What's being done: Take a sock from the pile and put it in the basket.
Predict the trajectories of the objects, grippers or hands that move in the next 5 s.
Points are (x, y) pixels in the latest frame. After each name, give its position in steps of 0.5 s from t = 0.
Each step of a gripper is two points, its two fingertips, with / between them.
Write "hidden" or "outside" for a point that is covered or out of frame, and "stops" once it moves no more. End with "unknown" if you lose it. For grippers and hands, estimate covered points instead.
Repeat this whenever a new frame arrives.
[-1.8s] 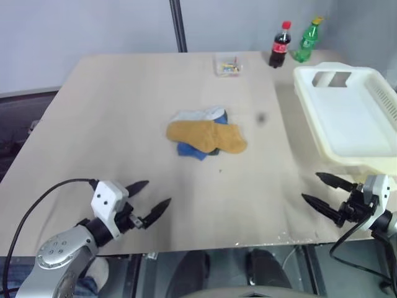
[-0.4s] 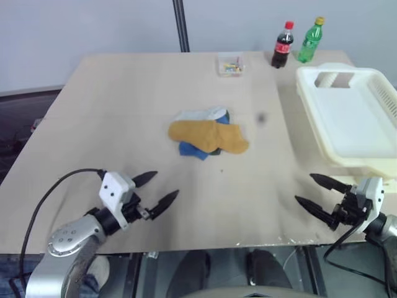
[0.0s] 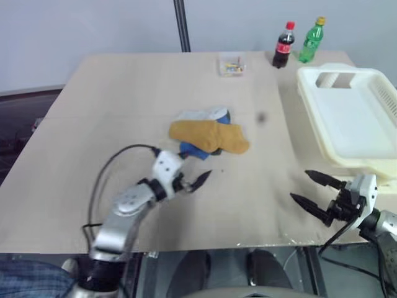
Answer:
mustard yellow sock: (195, 134) (195, 134) (195, 134) (204, 143) (231, 165) (241, 173) (247, 174) (246, 181) (243, 185) stops
left gripper: (190, 153)/(212, 170) (208, 146)/(220, 155) (216, 145)/(222, 148) (221, 162)/(224, 164) (256, 177)/(259, 179) (269, 163)/(284, 175) (239, 161)/(256, 174) (220, 173)/(237, 187) (214, 183)/(231, 198) (198, 170)/(216, 185) (191, 165)/(209, 179)
right gripper: (305, 171)/(290, 193) (307, 171)/(291, 193) (309, 170)/(291, 192) (311, 169)/(293, 191) (316, 171)/(298, 193) (314, 172)/(295, 194) (302, 166)/(284, 188) (295, 163)/(277, 186) (290, 170)/(274, 194) (288, 169)/(275, 195) (286, 160)/(271, 185)

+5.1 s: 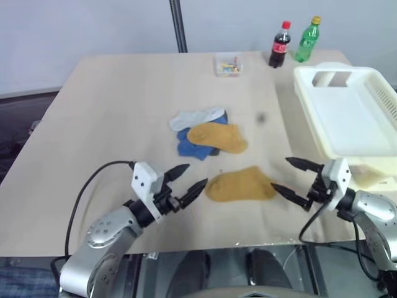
mustard yellow sock: (220, 137) (220, 137) (218, 137) (216, 137) (228, 145) (233, 150) (233, 151) (235, 151) (236, 154) (238, 159) (239, 171)
left gripper: (190, 165)/(208, 179) (179, 160)/(197, 175) (177, 163)/(196, 178) (177, 164)/(196, 179) (178, 165)/(197, 181) (191, 159)/(208, 175) (202, 153)/(216, 168) (208, 152)/(219, 165) (212, 159)/(218, 165) (211, 167)/(215, 169) (209, 178)/(212, 180)
right gripper: (285, 158)/(270, 183) (238, 139)/(222, 158) (243, 138)/(227, 156) (241, 144)/(234, 151) (254, 155)/(251, 160) (262, 156)/(259, 160) (261, 155)/(259, 160) (261, 156)/(259, 161) (262, 157)/(260, 162) (267, 158)/(265, 163) (271, 170)/(269, 175)

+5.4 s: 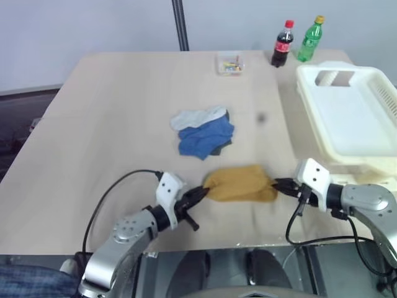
mustard yellow sock: (243, 186) (244, 187) (245, 188) (247, 188) (249, 189) (251, 187) (250, 182) (249, 178) (249, 178) (250, 178) (252, 177)
mustard yellow sock: (239, 181) (243, 185) (245, 187) (246, 187) (249, 188) (251, 186) (250, 180) (249, 177) (248, 177) (249, 177) (252, 175)
left gripper: (207, 187)/(210, 189) (212, 193)/(214, 195) (214, 196)/(217, 197) (216, 198)/(218, 199) (218, 198)/(220, 200) (219, 193)/(222, 195) (209, 184)/(217, 187) (210, 178)/(218, 182) (229, 179)/(233, 182) (238, 178)/(241, 180) (239, 176)/(242, 178)
right gripper: (274, 179)/(272, 185) (276, 181)/(273, 187) (279, 178)/(276, 189) (282, 174)/(276, 190) (288, 168)/(277, 196) (280, 163)/(263, 183) (278, 164)/(261, 176) (278, 166)/(261, 173) (275, 167)/(259, 174) (271, 167)/(256, 174) (271, 161)/(253, 174)

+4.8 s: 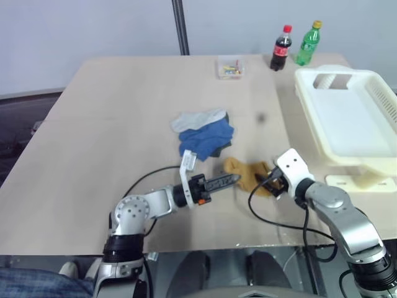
mustard yellow sock: (252, 177) (254, 176) (258, 175) (258, 175) (260, 175) (260, 176) (259, 176) (256, 175) (264, 165) (314, 119) (351, 109)
mustard yellow sock: (251, 176) (253, 175) (258, 173) (258, 174) (260, 174) (260, 175) (259, 175) (256, 174) (264, 164) (314, 118) (351, 108)
left gripper: (238, 176)/(241, 178) (242, 175)/(245, 177) (250, 172)/(253, 174) (256, 175)/(258, 177) (256, 175)/(258, 177) (256, 175)/(258, 177) (248, 174)/(252, 179) (222, 175)/(230, 186) (220, 166)/(229, 179) (225, 154)/(234, 170) (227, 149)/(237, 166)
right gripper: (271, 166)/(255, 174) (270, 155)/(252, 176) (268, 154)/(254, 182) (276, 154)/(257, 176) (273, 160)/(256, 180) (272, 165)/(254, 182) (272, 167)/(254, 182) (271, 173)/(255, 181) (277, 165)/(267, 169) (319, 120)/(313, 123) (345, 108)/(339, 114)

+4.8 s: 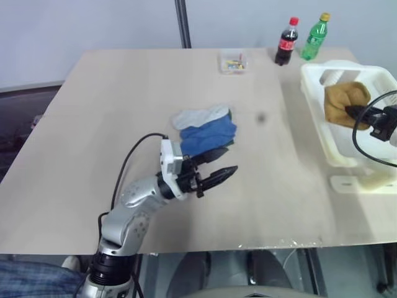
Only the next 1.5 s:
mustard yellow sock: (347, 106) (356, 115) (364, 124) (371, 129)
mustard yellow sock: (347, 104) (356, 113) (364, 122) (371, 128)
left gripper: (229, 149)/(238, 166) (223, 149)/(234, 166) (218, 149)/(230, 165) (208, 156)/(220, 171)
right gripper: (348, 106)/(344, 109) (339, 112)/(330, 121) (331, 118)/(316, 133) (294, 151)/(281, 168)

